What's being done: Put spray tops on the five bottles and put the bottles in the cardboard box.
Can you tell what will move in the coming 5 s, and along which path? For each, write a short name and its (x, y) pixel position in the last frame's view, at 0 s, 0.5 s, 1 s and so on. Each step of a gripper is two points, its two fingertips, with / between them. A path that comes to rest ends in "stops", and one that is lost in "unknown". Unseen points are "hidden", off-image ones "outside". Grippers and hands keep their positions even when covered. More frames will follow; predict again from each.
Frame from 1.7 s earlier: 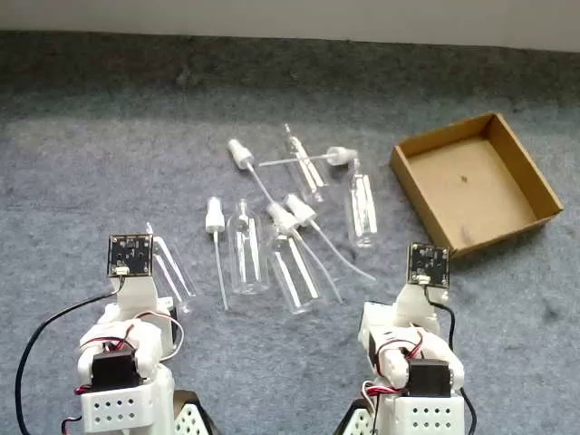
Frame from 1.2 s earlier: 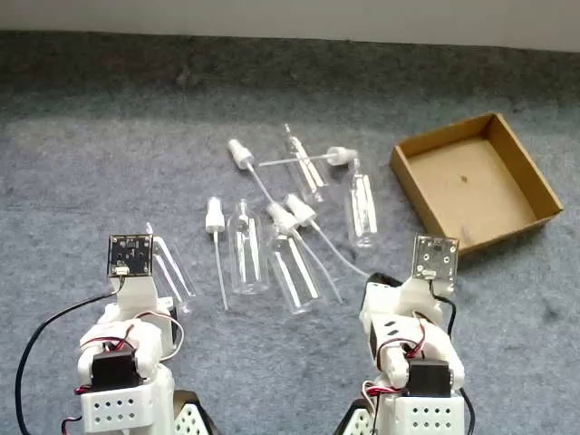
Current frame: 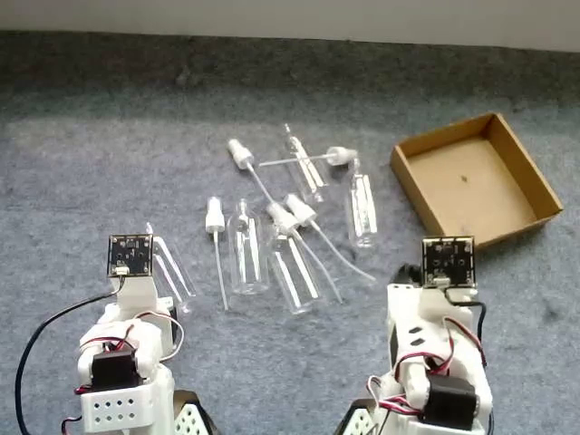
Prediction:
clear plastic bottle: (362, 207) (362, 207) (362, 207) (362, 207) (362, 207) (362, 207) hidden hidden (356, 196) (367, 180) (390, 164)
white spray top with tube: (317, 159) (317, 159) (317, 159) (317, 159) (317, 159) (317, 161) (315, 167) (314, 172) hidden (334, 187) (334, 187)
right gripper: (420, 266)/(430, 267) (456, 240)/(467, 240) (457, 242)/(475, 243) (402, 209)/(428, 204) (360, 189)/(392, 183) (338, 186)/(374, 181) (336, 195)/(373, 189) (334, 203)/(371, 197) (336, 190)/(373, 186) (348, 164)/(386, 161) (366, 149)/(413, 145)

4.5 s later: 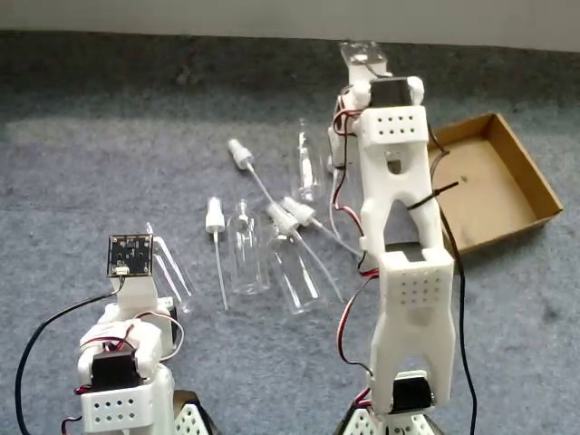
clear plastic bottle: (367, 180) (390, 164) (406, 182) (403, 219) (390, 236) (384, 247) (384, 247) (380, 248) (380, 248) (378, 249) (371, 250)
clear plastic bottle: (169, 273) (169, 273) (169, 273) (169, 273) (169, 273) (166, 274) (154, 279) (139, 288) stops
left gripper: (142, 294)/(150, 294) (142, 294)/(150, 294) (142, 294)/(150, 294) (142, 294)/(150, 294) (142, 294)/(150, 294) (138, 289)/(147, 289) (122, 270)/(134, 268) (117, 262)/(129, 261) (130, 237)/(149, 239) (174, 227)/(218, 231) (188, 214)/(228, 211)
right gripper: (348, 164)/(386, 161) (366, 149)/(413, 145) (378, 173)/(435, 169) (374, 206)/(431, 203) (364, 226)/(414, 223) (358, 237)/(406, 236) (357, 234)/(407, 235) (354, 236)/(403, 237) (354, 236)/(403, 237) (353, 236)/(401, 237) (345, 238)/(394, 237)

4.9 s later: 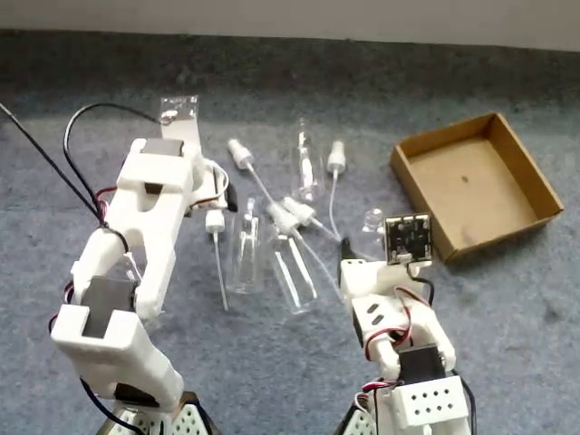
clear plastic bottle: (371, 250) (371, 250) (371, 250) (371, 250) (369, 252) (368, 255) (368, 255) (368, 255) (357, 230) (346, 222) (336, 224)
white spray top with tube: (217, 243) (207, 244) (219, 245) (223, 245) (216, 246) (210, 248) (210, 252) (208, 255) (203, 207) (253, 144) (287, 119)
left gripper: (188, 214)/(233, 210) (187, 215)/(206, 214) (189, 212)/(203, 212) (189, 207)/(219, 204) (191, 210)/(218, 208) (194, 216)/(215, 217) (193, 224)/(222, 225) (192, 227)/(213, 227) (185, 172)/(206, 172) (232, 100)/(260, 101) (271, 68)/(304, 74)
right gripper: (345, 238)/(394, 237) (345, 238)/(394, 237) (345, 238)/(394, 237) (345, 238)/(394, 237) (344, 242)/(392, 240) (343, 247)/(391, 244) (343, 247)/(391, 244) (343, 247)/(391, 244) (329, 217)/(377, 213) (317, 210)/(362, 196) (307, 212)/(350, 195)

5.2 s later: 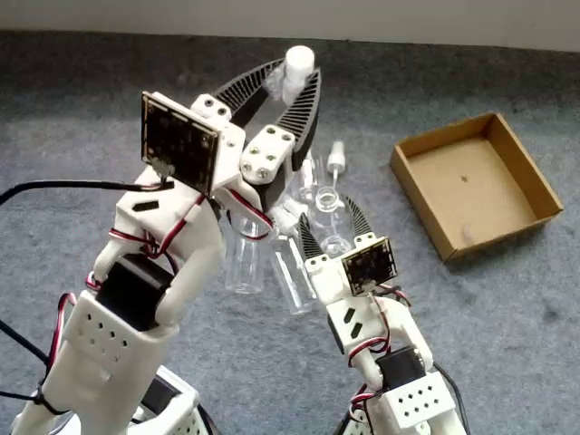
white spray top with tube: (297, 113) (307, 130) (312, 144) (313, 158) (304, 147) (315, 170) (328, 201) (327, 210) (330, 211) (332, 209) (340, 207)
left gripper: (285, 59)/(319, 68) (296, 79)/(329, 89) (302, 97)/(334, 107) (308, 109)/(337, 119) (291, 99)/(322, 108) (301, 131)/(330, 140) (316, 172)/(342, 183) (314, 181)/(339, 192) (313, 183)/(345, 198) (298, 184)/(346, 207) (206, 177)/(230, 184)
right gripper: (303, 213)/(345, 196) (303, 214)/(345, 196) (303, 216)/(346, 198) (303, 217)/(346, 198) (303, 216)/(346, 198) (303, 216)/(346, 199) (303, 217)/(345, 200) (304, 218)/(345, 201) (305, 217)/(347, 202) (306, 217)/(349, 202) (311, 213)/(357, 201)

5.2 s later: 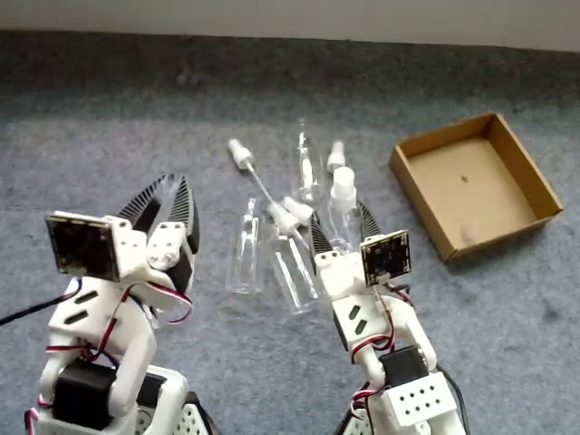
clear plastic bottle: (343, 225) (356, 225) (390, 222) (416, 196) (427, 173) (438, 149) (446, 130) (443, 133) (447, 133) hidden hidden
white spray top with tube: (343, 206) (358, 205) (395, 201) (422, 174) (434, 150) (446, 125) (454, 106) (450, 110) (450, 108) (459, 123) (468, 142)
clear plastic bottle: (139, 288) (139, 288) hidden (133, 288) (129, 289) (125, 290) stops
left gripper: (169, 174)/(184, 175) (131, 200)/(148, 200) (145, 237)/(169, 236) (165, 259)/(183, 261) (165, 271)/(181, 272) (166, 282)/(179, 284) (166, 292)/(177, 294) stops
right gripper: (314, 211)/(360, 200) (329, 209)/(377, 204) (364, 203)/(414, 208) (388, 173)/(443, 180) (402, 150)/(453, 158) (416, 128)/(462, 136) (426, 111)/(468, 120) (423, 117)/(463, 125) (425, 120)/(464, 127) (430, 138)/(464, 145) (437, 153)/(465, 159)

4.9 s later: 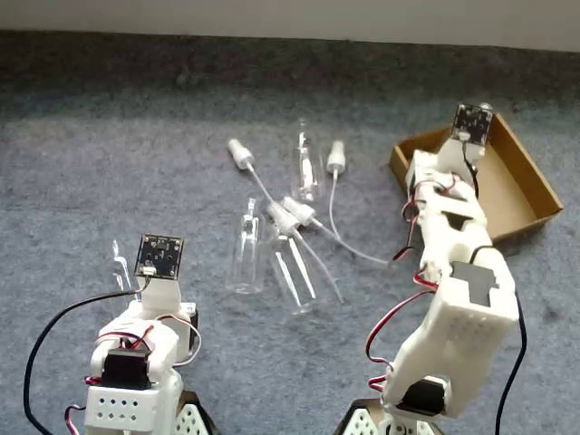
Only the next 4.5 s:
clear plastic bottle: hidden (447, 169) (448, 169) (448, 169) (448, 169) (448, 172) (449, 175) (450, 179) (458, 183) (469, 184)
white spray top with tube: (469, 139) (463, 154) (463, 156) (463, 157) (463, 157) (463, 158) (463, 160) (464, 163) (470, 166) hidden
right gripper: (435, 156)/(463, 161) (443, 141)/(471, 150) (446, 136)/(472, 149) (450, 134)/(474, 149) (453, 133)/(479, 149) (461, 137)/(485, 154) (459, 156)/(485, 174) (457, 164)/(483, 181) (463, 171)/(490, 184) (466, 172)/(495, 180)

